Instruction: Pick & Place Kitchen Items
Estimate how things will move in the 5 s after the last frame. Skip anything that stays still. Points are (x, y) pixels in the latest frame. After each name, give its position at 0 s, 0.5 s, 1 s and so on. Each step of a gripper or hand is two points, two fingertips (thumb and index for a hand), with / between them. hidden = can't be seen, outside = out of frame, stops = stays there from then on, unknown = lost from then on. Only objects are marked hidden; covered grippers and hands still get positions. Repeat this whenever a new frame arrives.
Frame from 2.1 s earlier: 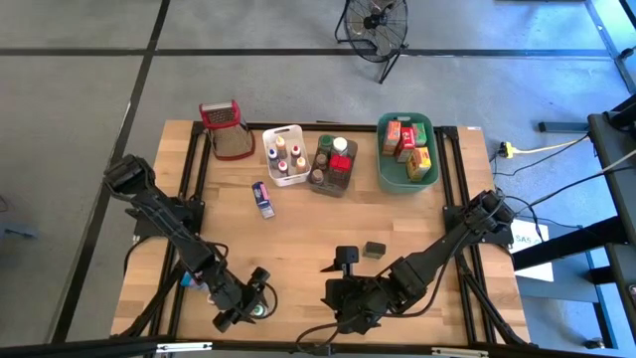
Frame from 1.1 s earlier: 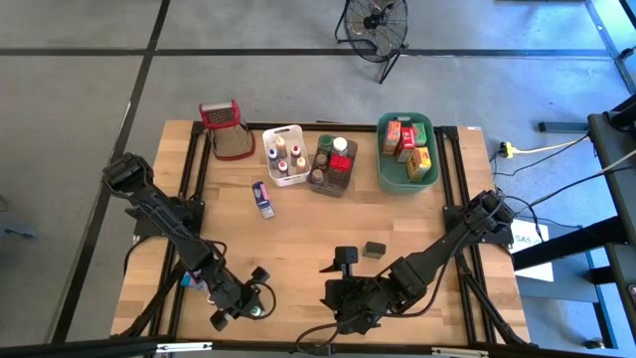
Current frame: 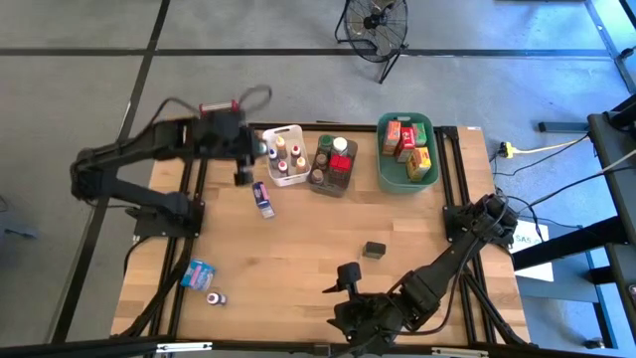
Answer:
small bottle with green cap: (261, 151) (262, 132) (265, 134) (267, 135) (268, 137) (269, 139) (269, 139) (271, 142) (271, 145) (270, 149) (269, 152)
small bottle with blue cap: (273, 158) (273, 158) (273, 158) (273, 158) (273, 158) (273, 158) (273, 158) (273, 159) (274, 165) (275, 173) (275, 180)
robot's left gripper: (267, 144)/(268, 153) (265, 123)/(269, 128) (267, 123)/(271, 128) (271, 124)/(275, 129) (271, 128)/(275, 134) (270, 132)/(275, 137) (271, 132)/(275, 137) (271, 133)/(275, 138) (273, 135)/(277, 140) (270, 139)/(275, 145) (271, 141)/(275, 147)

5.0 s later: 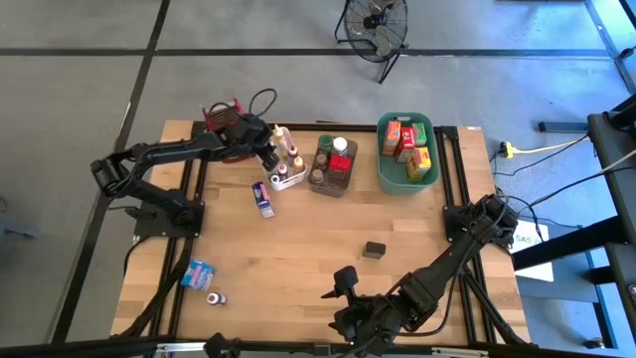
robot's left gripper: (271, 141)/(275, 147) (274, 143)/(278, 149) (274, 141)/(279, 147) (263, 134)/(267, 142) (239, 156)/(240, 165) (238, 164)/(240, 173) stops
robot's right gripper: (329, 324)/(322, 297) (329, 324)/(322, 297) (329, 324)/(322, 297) (319, 307)/(315, 281) (300, 289)/(294, 263) (285, 256)/(286, 230) (285, 204)/(287, 181) (277, 192)/(277, 170) stops

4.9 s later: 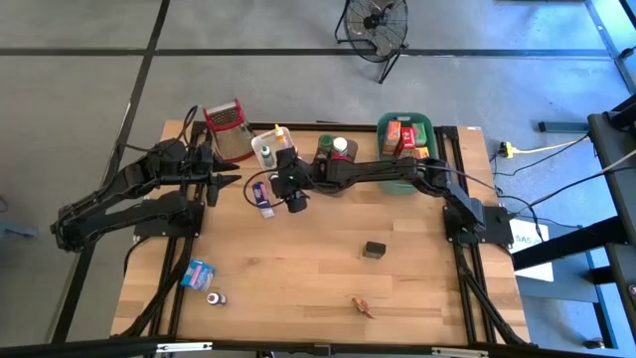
robot's right gripper: (277, 189)/(273, 170) (278, 190)/(274, 171) (278, 187)/(274, 172) (276, 189)/(272, 175) (275, 184)/(273, 177) (274, 181)/(274, 179) (271, 170)/(271, 169) stops

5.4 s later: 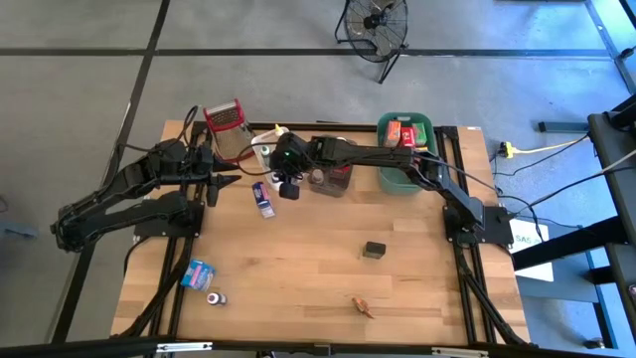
robot's left gripper: (240, 169)/(242, 177) (240, 169)/(242, 177) (240, 169)/(242, 177) (242, 175)/(242, 189) (243, 177)/(242, 192) (243, 177)/(242, 192) (245, 171)/(243, 192) (256, 150)/(255, 171) (271, 113)/(270, 136) (274, 110)/(265, 128) (282, 114)/(273, 131)
robot's right gripper: (275, 175)/(275, 170) (271, 172)/(274, 159) (274, 188)/(275, 173) (284, 188)/(287, 175) (296, 199)/(297, 186) (313, 212)/(316, 205) (318, 216)/(324, 208) (336, 219)/(344, 205) (341, 223)/(347, 209) (340, 221)/(347, 208) (344, 211)/(350, 198)

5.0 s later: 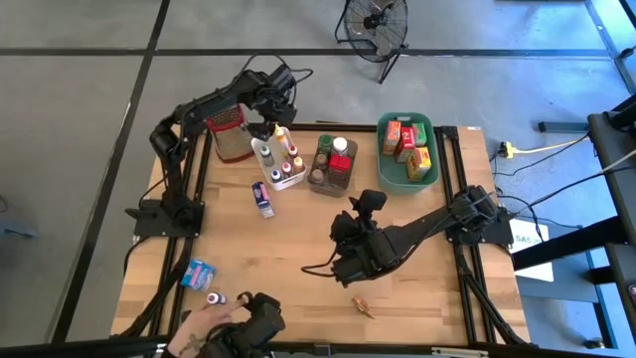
hand on the left: (231, 326)/(244, 301) (237, 325)/(251, 300) (243, 321)/(256, 297) (246, 316)/(257, 292) (249, 314)/(261, 289) (251, 311)/(264, 287) (252, 310)/(265, 286) (252, 310)/(264, 288) (251, 310)/(260, 291) stops
robot's right gripper: (344, 211)/(350, 198) (350, 209)/(357, 196) (351, 211)/(358, 199) (354, 211)/(360, 199) stops

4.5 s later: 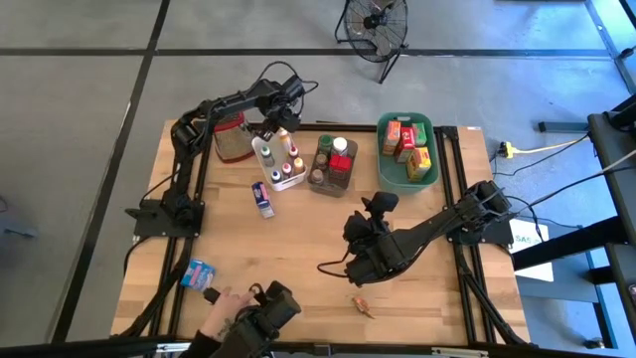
hand on the left: (248, 310)/(254, 293) (250, 308)/(257, 291) (251, 305)/(257, 289) (248, 302)/(253, 284) (247, 311)/(253, 292) (250, 323)/(257, 306) (254, 330)/(264, 312) (255, 332)/(264, 314) (255, 333)/(263, 314) (253, 332)/(261, 313) (248, 328)/(258, 309)
robot's left gripper: (281, 121)/(277, 127) (281, 121)/(278, 124) (281, 117)/(279, 122) (283, 108)/(280, 117) (277, 108)/(271, 119) (287, 120)/(280, 130) (287, 127)/(279, 136) stops

